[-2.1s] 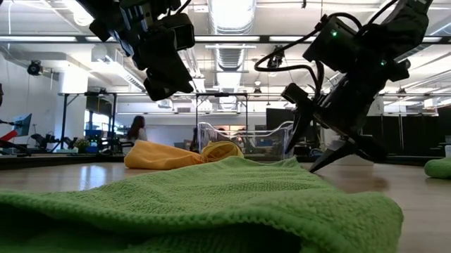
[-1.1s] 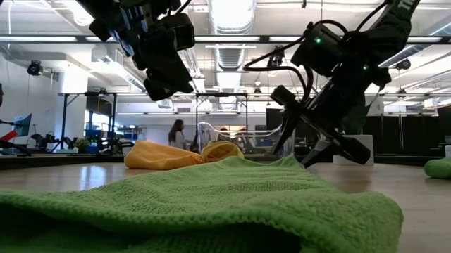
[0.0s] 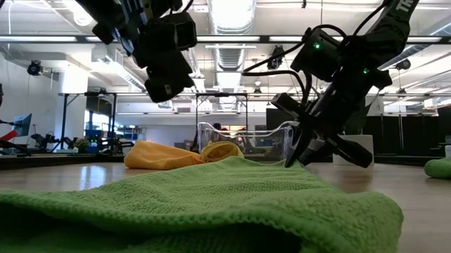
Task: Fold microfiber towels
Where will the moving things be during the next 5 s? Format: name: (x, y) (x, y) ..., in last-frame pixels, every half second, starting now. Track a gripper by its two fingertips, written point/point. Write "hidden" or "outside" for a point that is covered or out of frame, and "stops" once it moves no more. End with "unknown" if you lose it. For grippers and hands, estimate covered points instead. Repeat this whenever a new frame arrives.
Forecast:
green microfiber towel: (215, 202) (215, 202) (215, 202) (217, 198) (220, 188) (224, 178) (226, 169) (227, 162) (225, 153) (228, 154) (235, 162)
robot's left gripper: (191, 82)/(190, 72) (216, 113)/(218, 99) (215, 166)/(221, 155) (204, 183)/(210, 174) (200, 189)/(207, 182) (205, 183)/(212, 177) (196, 147)/(202, 141) (189, 109)/(194, 104) (183, 111)/(187, 107) (179, 106)/(183, 101) (179, 106)/(183, 102)
robot's right gripper: (288, 174)/(292, 176) (289, 174)/(290, 175) (285, 170)/(286, 171) (278, 148)/(279, 149) (268, 110)/(269, 111) (266, 93)/(266, 94) (260, 80)/(260, 81) (256, 51)/(256, 52) (222, 49)/(222, 50) (246, 82)/(245, 83) (284, 116)/(282, 116)

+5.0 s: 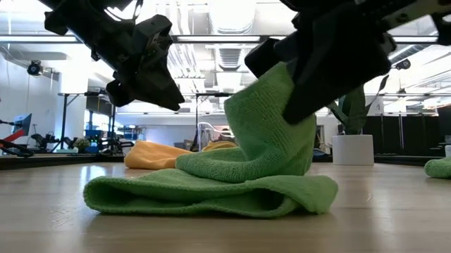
green microfiber towel: (235, 162) (243, 167) (251, 171) (252, 174) (252, 176) (252, 176) (252, 176) (253, 176) (254, 175) (258, 166) (251, 153)
robot's left gripper: (179, 106)/(183, 102) (179, 107)/(183, 102) (179, 106)/(183, 102) (179, 106)/(183, 102) (179, 106)/(183, 102) (178, 106)/(182, 101) (175, 92)/(178, 86) (173, 92)/(175, 86) (174, 92)/(176, 86) (174, 77)/(176, 70) (169, 46)/(171, 38)
robot's right gripper: (284, 116)/(282, 116) (302, 138)/(300, 138) (345, 149)/(323, 152) (355, 87)/(302, 104) (434, 87)/(371, 106) (367, 96)/(357, 112) (326, 131)/(345, 154) (307, 142)/(326, 167) (317, 155)/(321, 160) (278, 104)/(278, 104) (234, 62)/(234, 62)

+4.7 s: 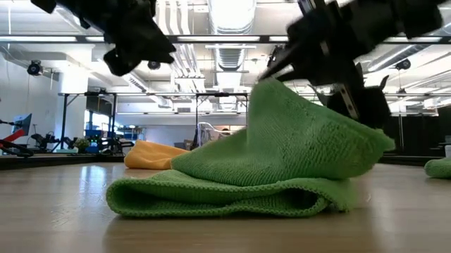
green microfiber towel: (258, 161) (247, 148) (215, 157) (202, 173) (192, 186) (192, 186) (192, 186) (192, 186) (202, 187) (210, 188) (212, 188)
robot's left gripper: (173, 59)/(174, 52) (169, 47)/(171, 39) (169, 46)/(170, 38) (166, 53)/(167, 46) (154, 52)/(153, 41) (163, 83)/(164, 66) (147, 107)/(151, 90) (126, 138)/(132, 122) (125, 142)/(130, 126) (157, 142)/(162, 126) (149, 162)/(155, 147)
robot's right gripper: (260, 83)/(260, 83) (206, 60)/(206, 60) (121, 43)/(121, 43) (130, 36)/(137, 52) (184, 22)/(195, 49) (291, 119)/(302, 134) (300, 136)/(310, 150) (293, 143)/(304, 158) (283, 157)/(294, 170) (273, 156)/(282, 164) (273, 144)/(281, 152)

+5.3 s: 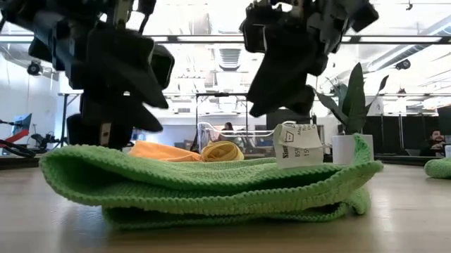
green microfiber towel: (214, 188) (214, 188) (214, 188) (215, 184) (208, 170) (194, 151) (194, 149) (199, 155) (266, 163) (334, 171) (402, 179)
robot's left gripper: (160, 123)/(164, 106) (171, 118)/(177, 101) (99, 124)/(108, 104) (91, 119)/(99, 98) (80, 117)/(87, 99) (85, 115)/(90, 102) (81, 112)/(85, 103) (83, 119)/(86, 110) (83, 123)/(86, 114) (82, 123)/(85, 114) (84, 117)/(88, 107)
robot's right gripper: (247, 102)/(250, 113) (241, 118)/(236, 128) (222, 156)/(220, 164) (217, 177)/(216, 179) (208, 149)/(208, 149) (204, 105)/(204, 105) (199, 83)/(199, 83) (226, 53)/(226, 53) (306, 37)/(306, 37) (449, 117)/(449, 117) outside

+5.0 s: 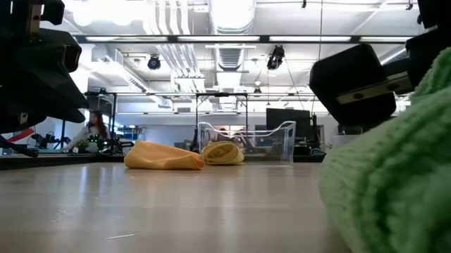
green microfiber towel: (402, 179) (379, 176) (375, 176) (373, 177) (334, 180) (221, 165) (224, 160) stops
robot's left gripper: (84, 117)/(88, 107) (89, 115)/(92, 105) (136, 51)/(133, 34) (175, 28)/(158, 5) (192, 53)/(180, 35) (180, 86)/(175, 77) (198, 119)/(196, 114) (208, 156)/(206, 153) (211, 153)/(210, 149) stops
robot's right gripper: outside outside outside outside (380, 217)/(362, 214) (235, 174)/(237, 171) (240, 132)/(245, 133) (231, 129)/(238, 132) (227, 136)/(231, 139) (231, 160)/(231, 160) (222, 127)/(222, 127)

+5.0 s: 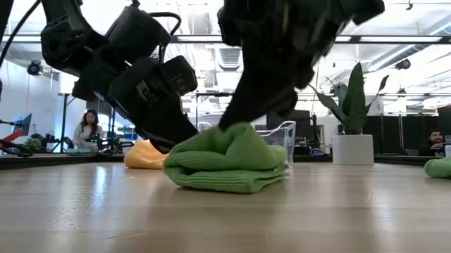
green microfiber towel: (226, 160) (228, 164) (228, 171) stops
robot's left gripper: (211, 153)/(210, 149) (214, 128)/(213, 122) (212, 131)/(211, 125) (210, 135)/(209, 130) (201, 137)/(202, 129) (199, 112)/(200, 99) (208, 98)/(208, 84) (199, 116)/(199, 103) (186, 153)/(189, 141) (193, 159)/(197, 147) (201, 159)/(204, 148)
robot's right gripper: (222, 127)/(222, 127) (231, 82)/(232, 84) (243, 164)/(243, 164) (243, 127)/(243, 127) (277, 67)/(277, 67) (303, 87)/(315, 105) (281, 131)/(312, 164) (268, 156)/(299, 190) (263, 161)/(292, 192) (259, 162)/(285, 190) (256, 164)/(283, 188)

